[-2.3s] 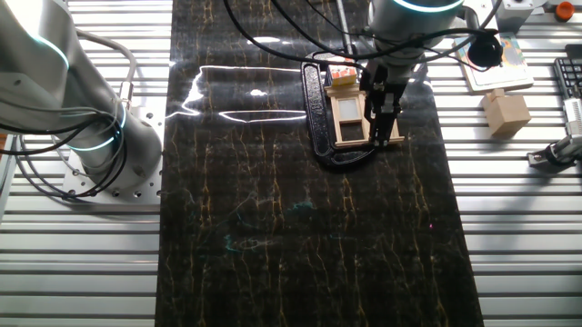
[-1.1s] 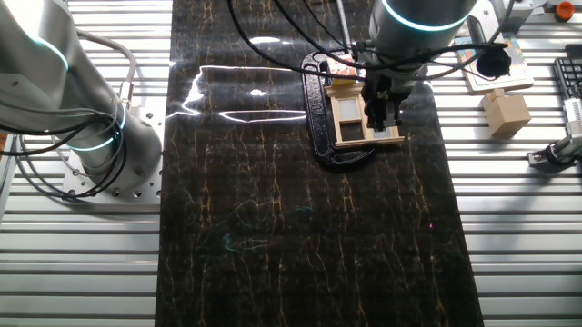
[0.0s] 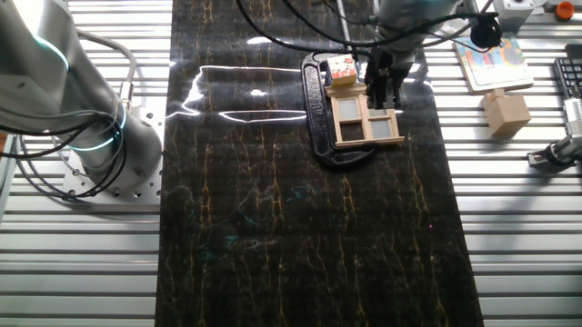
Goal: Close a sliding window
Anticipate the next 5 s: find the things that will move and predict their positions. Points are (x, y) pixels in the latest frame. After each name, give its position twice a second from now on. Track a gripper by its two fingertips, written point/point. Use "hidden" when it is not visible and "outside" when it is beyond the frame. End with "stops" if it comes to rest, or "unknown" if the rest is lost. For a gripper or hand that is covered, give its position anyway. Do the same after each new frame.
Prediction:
gripper: (372, 105)/(372, 105) (370, 107)/(370, 107) (370, 107)/(370, 107) (370, 108)/(370, 108) (370, 108)/(370, 108) (369, 108)/(369, 108) (370, 106)/(370, 106) (364, 100)/(364, 100) (356, 98)/(356, 98) (354, 102)/(354, 102) (353, 107)/(353, 107)

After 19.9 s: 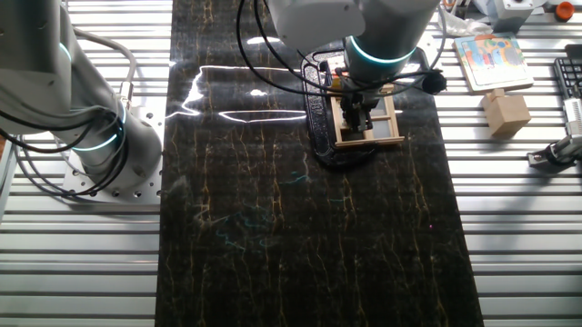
gripper: (349, 125)/(349, 125) (348, 127)/(348, 127) (349, 126)/(349, 126) (349, 109)/(349, 109) (348, 104)/(348, 104) (347, 104)/(347, 104) (347, 104)/(347, 104) (347, 107)/(347, 107) (346, 109)/(346, 109) (346, 112)/(346, 112) (347, 115)/(347, 115)

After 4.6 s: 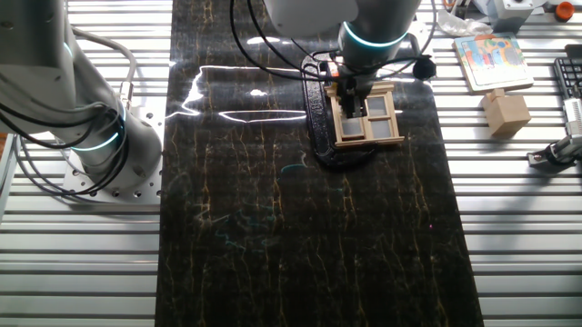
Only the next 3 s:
gripper: (346, 113)/(346, 113) (347, 115)/(347, 115) (347, 117)/(347, 117) (347, 117)/(347, 117) (351, 113)/(351, 113) (354, 91)/(354, 91) (348, 60)/(348, 60)

